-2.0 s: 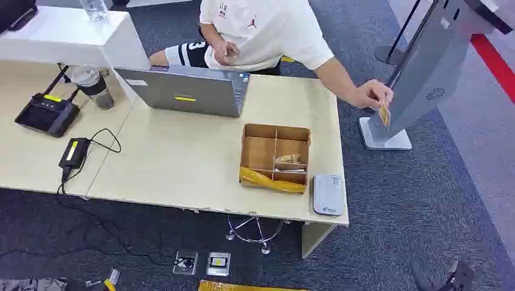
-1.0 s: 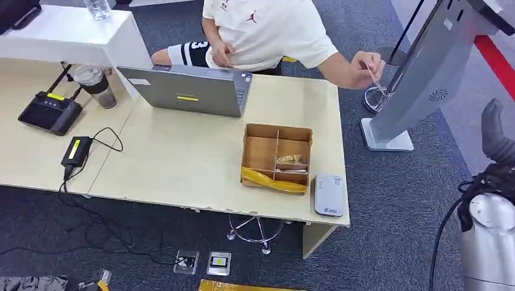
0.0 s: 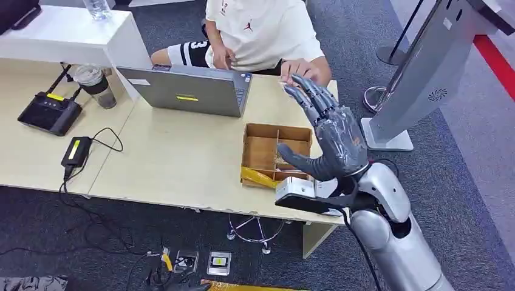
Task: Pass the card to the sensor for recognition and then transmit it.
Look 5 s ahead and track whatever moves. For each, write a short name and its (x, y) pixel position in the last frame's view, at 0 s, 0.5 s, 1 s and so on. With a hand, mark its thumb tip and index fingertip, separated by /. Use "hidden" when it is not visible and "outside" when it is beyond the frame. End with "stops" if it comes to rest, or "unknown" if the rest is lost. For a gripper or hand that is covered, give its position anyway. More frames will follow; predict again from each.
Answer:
orange printed card: (291, 88) (278, 131) (281, 136) (288, 132) (295, 129) (320, 132) (343, 138) (356, 150) (348, 172) (346, 180) (349, 175)
right robot hand: (279, 147)/(285, 88) (276, 145)/(282, 92) (284, 148)/(288, 91) (292, 142)/(288, 107) (299, 136)/(289, 124) (323, 139)/(314, 128) (344, 145)/(337, 134) (354, 157)/(347, 150) (348, 177)/(341, 170) (346, 185)/(339, 178) (350, 180)/(342, 172)
human hand on the right: (291, 83)/(283, 82) (276, 117)/(267, 117) (275, 122)/(266, 125) (277, 119)/(268, 119) (278, 115)/(269, 113) (289, 112)/(283, 111) (298, 110)/(294, 109) stops
human hand on the left: (234, 58)/(229, 69) (235, 60)/(230, 69) (236, 62)/(231, 69) (235, 62)/(230, 69) (235, 62)/(229, 69) (225, 64)/(219, 70) (215, 65)/(209, 72) (208, 66)/(201, 72) stops

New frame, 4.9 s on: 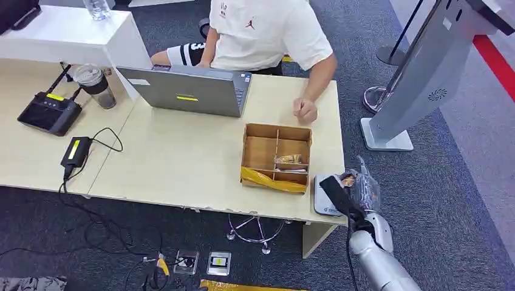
orange printed card: (347, 181) (356, 150) (325, 85) (274, 101) (275, 98) (275, 94) (273, 115) stops
right robot hand: (348, 186)/(340, 178) (360, 157)/(350, 147) (327, 92)/(319, 80) (273, 109)/(265, 100) (271, 107)/(272, 81) (270, 106)/(279, 62) (245, 148)/(245, 86) (236, 187)/(226, 134) (239, 196)/(226, 152) (248, 193)/(238, 151) (262, 184)/(257, 142)
left robot hand: outside outside (212, 284)/(193, 273) (222, 277)/(198, 259) (222, 277)/(198, 259) (222, 277)/(199, 259) (214, 285)/(194, 273) stops
human hand on the right: (298, 113)/(295, 112) (307, 109)/(305, 94) (316, 80)/(311, 73) (274, 93)/(263, 90) (279, 95)/(270, 90) (283, 96)/(278, 91) (281, 109)/(278, 117) (289, 120)/(292, 124) (287, 120)/(290, 124) stops

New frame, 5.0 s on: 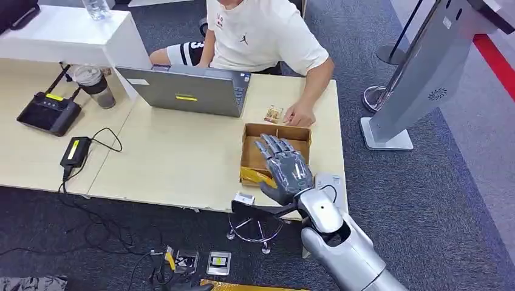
right robot hand: (262, 184)/(257, 142) (271, 178)/(267, 137) (272, 181)/(270, 141) (277, 181)/(276, 143) (283, 182)/(282, 144) (285, 181)/(284, 145) (284, 180)/(284, 144) (286, 176)/(286, 145) (286, 174)/(287, 144) (288, 168)/(287, 159) (290, 171)/(287, 162)

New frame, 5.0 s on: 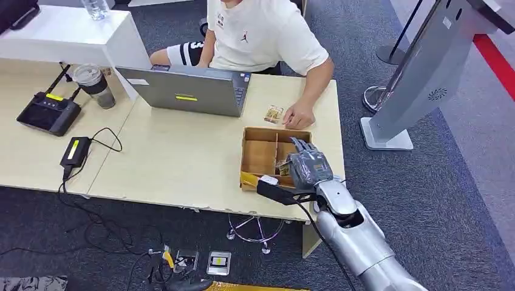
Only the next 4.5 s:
yellow printed card: (287, 167) (297, 153) (306, 139) (312, 122) (305, 99) (299, 75) (275, 97) (268, 107) (266, 115) (264, 121)
right robot hand: (290, 171)/(287, 162) (301, 157)/(298, 147) (313, 143)/(309, 131) (321, 126)/(316, 113) (315, 102)/(310, 88) (308, 77)/(305, 63) (308, 77)/(326, 35) outside outside outside
left robot hand: (212, 282)/(193, 272) (212, 283)/(193, 273) (212, 284)/(194, 273) (213, 284)/(195, 273) (220, 279)/(199, 266) (226, 274)/(203, 259) (225, 273)/(201, 258) outside outside outside
human hand on the right: (283, 122)/(287, 126) (285, 108)/(288, 114) (287, 93)/(289, 101) (289, 81)/(290, 89) (292, 79)/(289, 80) (295, 78)/(288, 71) (279, 96)/(271, 107) (275, 104)/(268, 118) (273, 109)/(269, 123) (271, 113)/(270, 127)

